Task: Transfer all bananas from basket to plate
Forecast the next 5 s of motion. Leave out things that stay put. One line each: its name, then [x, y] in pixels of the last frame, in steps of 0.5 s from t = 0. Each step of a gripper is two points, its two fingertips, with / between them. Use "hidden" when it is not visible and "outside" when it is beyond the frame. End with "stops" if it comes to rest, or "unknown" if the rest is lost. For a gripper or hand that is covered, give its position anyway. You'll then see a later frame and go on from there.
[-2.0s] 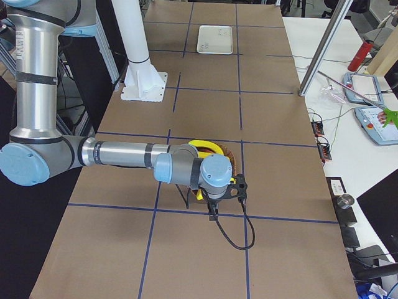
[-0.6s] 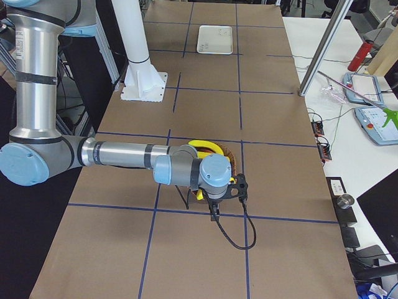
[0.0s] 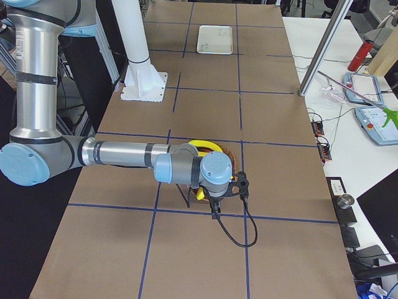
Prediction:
robot's right gripper: [213, 188]/[216, 211] [224, 174]/[228, 196] [224, 171]/[231, 191] [214, 177]/[222, 196] [207, 175]/[216, 192] [205, 176]/[213, 193] [203, 176]/[212, 193] [205, 179]/[213, 195] [206, 181]/[212, 193] [207, 182]/[211, 190] [208, 180]/[212, 188]

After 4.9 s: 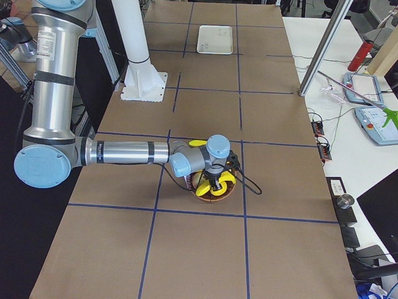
curved yellow banana: [215, 182] [218, 177] [222, 172] [230, 141] [233, 113] [226, 91] [219, 69] [213, 60] [208, 55] stops
robot's left gripper: outside/[221, 1] outside/[221, 1] outside/[221, 1] outside/[223, 0] [229, 3]/[229, 6] [232, 14]/[234, 15] [236, 23]/[240, 22] [231, 36]/[236, 31] [221, 48]/[227, 41] [215, 54]/[220, 47] [210, 58]/[216, 52]
robot's right gripper: [207, 180]/[211, 188] [211, 179]/[215, 187] [216, 168]/[220, 176] [226, 135]/[229, 144] [227, 98]/[229, 106] [218, 73]/[219, 81] [207, 60]/[208, 66] [203, 55]/[204, 62] [200, 52]/[200, 59] stops

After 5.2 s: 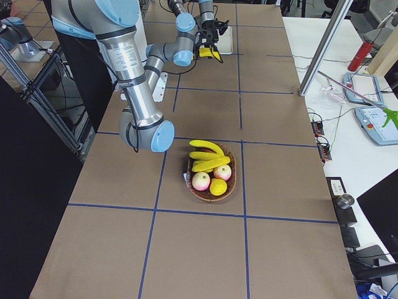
curved yellow banana: [206, 53] [206, 53] [206, 53] [209, 49] [212, 44] [216, 40] [216, 35] [217, 30] stops
robot's left gripper: [210, 59]/[215, 52] [211, 59]/[214, 55] [212, 59]/[214, 56] [215, 59]/[218, 57] [225, 55]/[227, 55] [225, 43]/[226, 44] [223, 32]/[223, 35] [222, 29]/[223, 32] [222, 29]/[223, 33] [223, 25]/[225, 33] [227, 23]/[228, 31]
robot's right gripper: [198, 51]/[199, 58] [198, 51]/[198, 58] [197, 48]/[198, 58] [196, 43]/[197, 59] [201, 57]/[201, 72] [207, 68]/[205, 83] [208, 70]/[206, 85] [208, 70]/[206, 85] [209, 70]/[207, 85] stops

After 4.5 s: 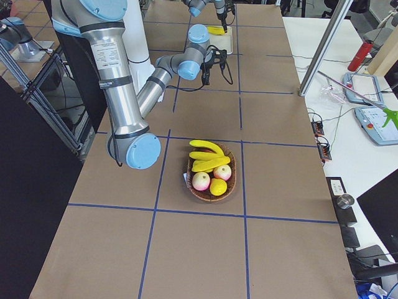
robot's left gripper: [223, 25]/[225, 33] [227, 23]/[228, 31] [234, 9]/[233, 18] [235, 10]/[233, 18] [234, 13]/[233, 20] [232, 19]/[233, 26] [230, 23]/[231, 29] stops
robot's right gripper: [210, 69]/[208, 84] [211, 69]/[209, 84] [215, 75]/[214, 90] [221, 98]/[223, 112] [218, 126]/[222, 142] [211, 138]/[217, 155] [214, 150]/[219, 167] [210, 154]/[214, 171] [204, 156]/[209, 173] [202, 160]/[207, 176] [202, 160]/[206, 174]

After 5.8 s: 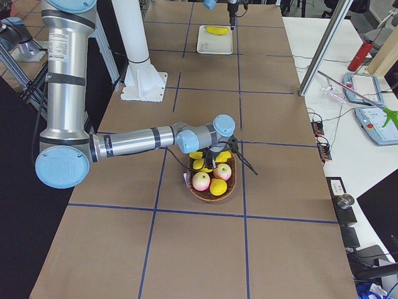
straighter yellow banana: [212, 159] [218, 152] [221, 122] [225, 88] [222, 68] [216, 62] [214, 60] stops
robot's left gripper: [230, 24]/[231, 30] [230, 24]/[231, 31] [231, 25]/[232, 31] [232, 34]/[233, 40] [236, 40]/[239, 43] [237, 46]/[242, 44] [229, 52]/[235, 47] [220, 56]/[226, 50] [216, 58]/[221, 51] [214, 61]/[219, 55] [215, 62]/[219, 58]
robot's right gripper: [203, 160]/[206, 167] [208, 153]/[211, 160] [215, 130]/[217, 138] [220, 87]/[222, 94] [215, 68]/[216, 74] [207, 62]/[208, 68] [205, 60]/[206, 66] stops

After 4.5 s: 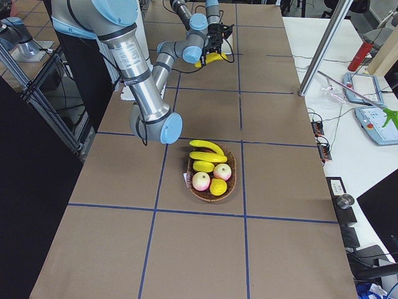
straighter yellow banana: [211, 59] [211, 59] [210, 59] [215, 60] [219, 56] [223, 43] [221, 37] [217, 34] stops
robot's left gripper: [214, 61]/[219, 55] [215, 62]/[219, 58] [216, 62]/[218, 59] [219, 62]/[221, 60] [227, 59]/[229, 58] [232, 45]/[234, 45] [225, 38]/[227, 39] [220, 35]/[222, 36] [219, 33]/[221, 35] [218, 31]/[221, 33] [220, 27]/[223, 29]
robot's right gripper: [203, 59]/[204, 65] [202, 59]/[203, 65] [202, 57]/[203, 67] [201, 52]/[202, 66] [199, 51]/[201, 65] [200, 54]/[201, 69] [201, 57]/[202, 72] [201, 58]/[202, 72] [201, 58]/[202, 72] [204, 61]/[205, 75] [210, 81]/[210, 95]

